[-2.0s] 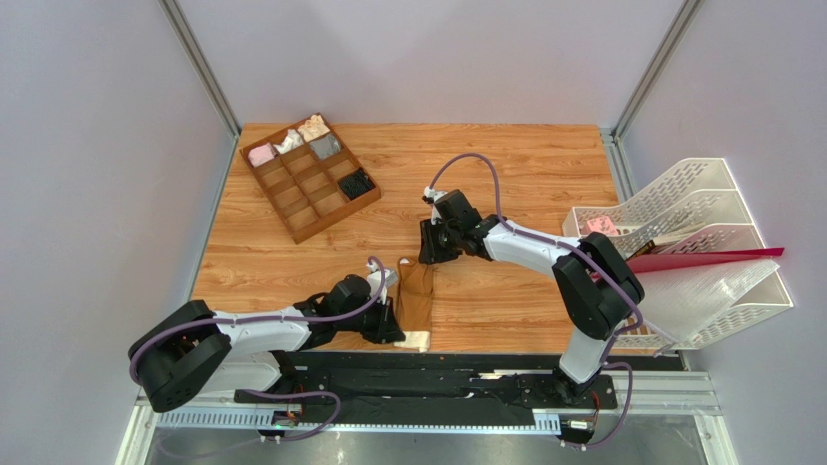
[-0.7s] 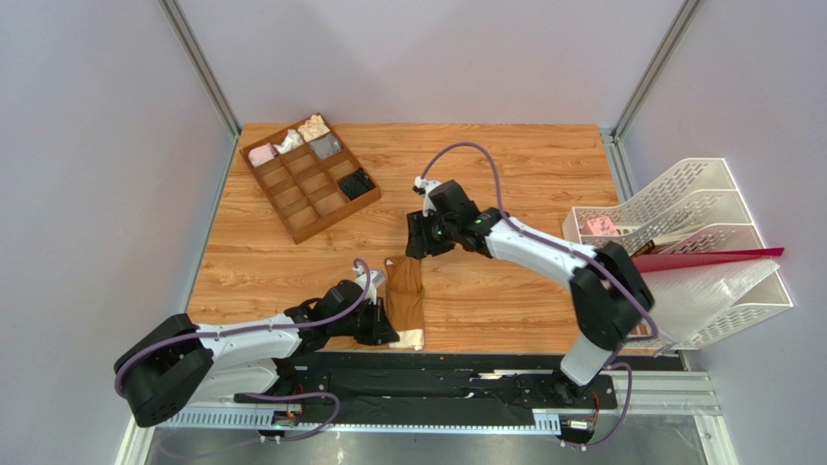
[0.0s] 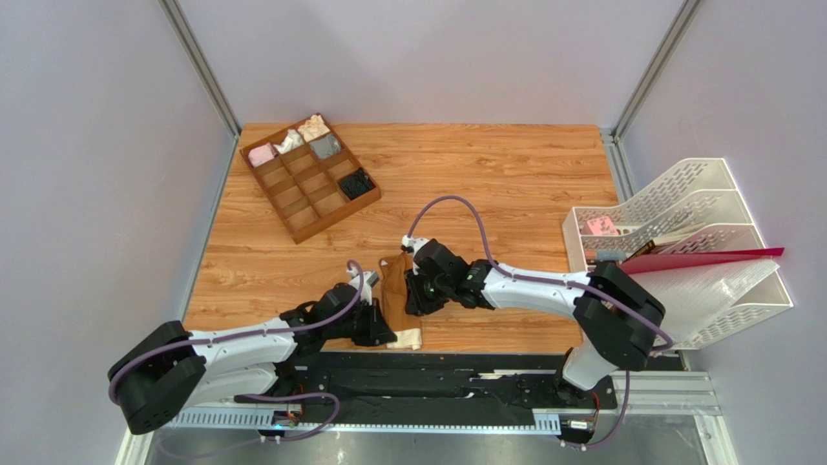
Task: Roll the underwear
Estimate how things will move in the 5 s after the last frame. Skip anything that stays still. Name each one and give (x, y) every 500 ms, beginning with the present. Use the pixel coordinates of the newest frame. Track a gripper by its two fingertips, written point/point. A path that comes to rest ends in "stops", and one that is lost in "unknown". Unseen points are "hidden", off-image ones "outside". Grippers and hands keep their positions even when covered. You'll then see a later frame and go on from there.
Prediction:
brown underwear with cream waistband: (399, 302) (395, 301) (394, 302) (396, 305) (401, 307) (414, 306) (426, 304) stops
robot's left gripper: (394, 338)/(394, 338) (389, 335)/(399, 335) (357, 323)/(378, 317) (367, 308)/(384, 303) (390, 298)/(392, 298) (405, 296)/(405, 296) (422, 291)/(422, 291) stops
robot's right gripper: (407, 311)/(410, 309) (400, 312)/(403, 311) (401, 314)/(403, 313) (404, 318)/(406, 317) (404, 319)/(407, 318) (424, 280)/(448, 274) (445, 271)/(467, 266) (454, 272)/(475, 270) (445, 269)/(461, 267) (449, 275)/(457, 274) (453, 279)/(453, 279)

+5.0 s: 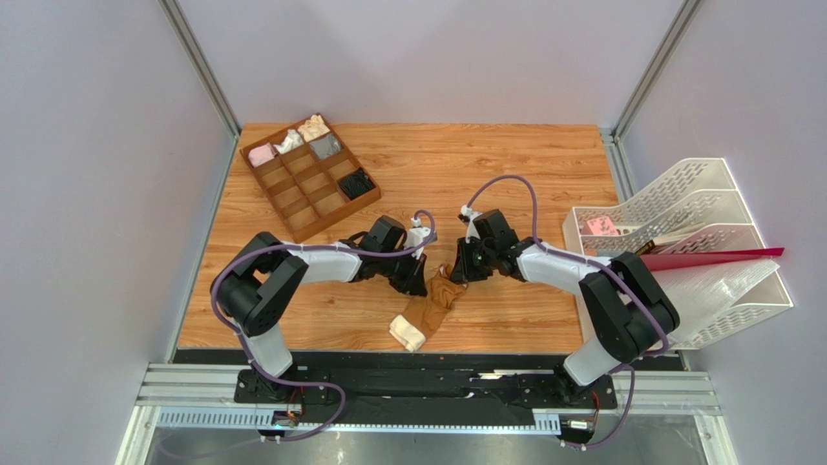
robot's right gripper: (453, 277)/(454, 277) (449, 270)/(449, 270) (439, 283)/(439, 282) (439, 284)/(454, 280) (444, 259)/(457, 256) (447, 263)/(455, 261) (455, 264)/(455, 264) (453, 261)/(461, 260) (457, 250)/(470, 248) (454, 266)/(468, 264) (454, 270)/(463, 269)

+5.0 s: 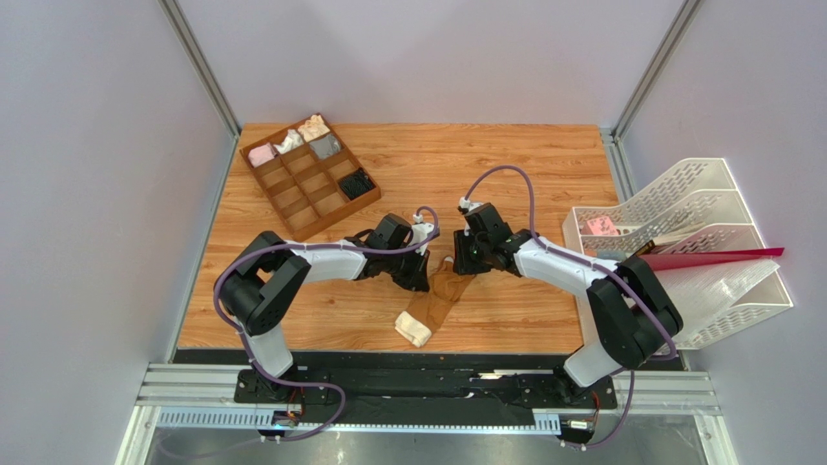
robot's right gripper: (455, 269)/(463, 268) (452, 272)/(461, 269) (457, 272)/(457, 272) (455, 265)/(455, 265) (450, 261)/(450, 261) (447, 255)/(464, 249) (465, 265)/(481, 261) (461, 268)/(475, 265) (465, 267)/(465, 267) (458, 255)/(459, 254) (448, 274)/(448, 274)

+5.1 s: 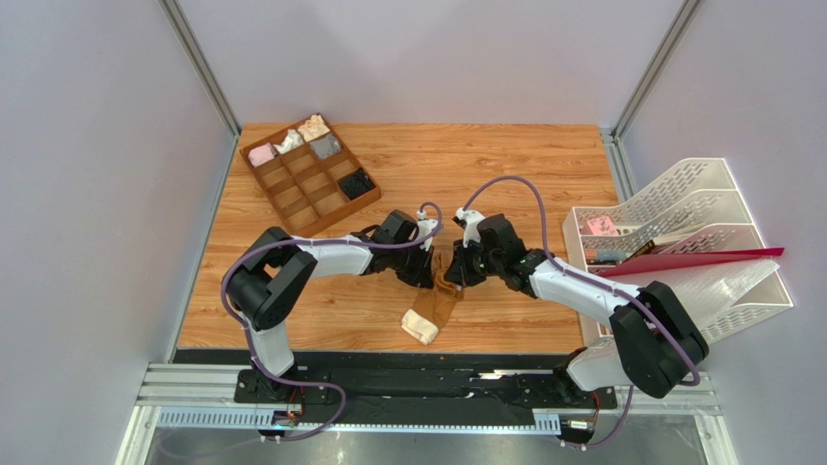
robot's left gripper: (431, 286)/(431, 286) (430, 285)/(430, 285) (419, 285)/(419, 285) (391, 288)/(403, 290) (412, 282)/(424, 283) (424, 288)/(434, 289) (423, 295)/(423, 295) (422, 296)/(422, 296) (423, 295)/(423, 295) (423, 294)/(423, 294) (413, 278)/(424, 281)
robot's right gripper: (447, 277)/(447, 277) (445, 296)/(445, 296) (445, 300)/(445, 300) (443, 300)/(444, 300) (442, 301)/(442, 301) (441, 301)/(442, 301) (437, 303)/(446, 298) (439, 272)/(458, 264) (438, 290)/(455, 284) (435, 288)/(442, 286) (449, 288)/(450, 288)

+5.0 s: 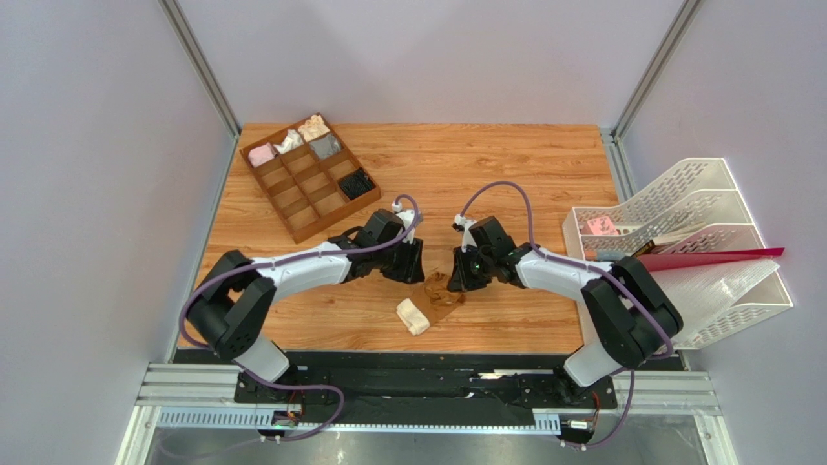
robot's left gripper: (412, 275)/(424, 279) (428, 284)/(440, 287) (436, 295)/(448, 296) (441, 293)/(453, 294) (434, 290)/(448, 292) (404, 307)/(418, 308) (410, 306)/(421, 306) (411, 305)/(420, 304) (413, 303)/(421, 303) (406, 306)/(419, 304) (403, 300)/(418, 297)
robot's right gripper: (451, 288)/(451, 288) (462, 283)/(462, 283) (462, 281)/(463, 281) (454, 281)/(455, 281) (458, 287)/(458, 287) (455, 286)/(455, 286) (447, 287)/(447, 287) (434, 296)/(435, 296) (428, 302)/(428, 302) stops

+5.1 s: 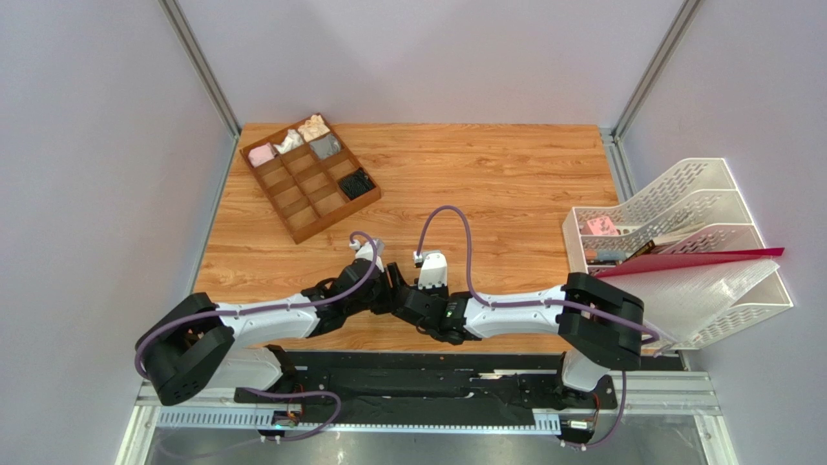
robot's right gripper: (424, 304)/(427, 303) (426, 304)/(429, 303) (425, 304)/(428, 304) (417, 308)/(430, 305) (424, 293)/(441, 290) (446, 306)/(453, 305) (436, 310)/(442, 309) (421, 313)/(428, 312) stops

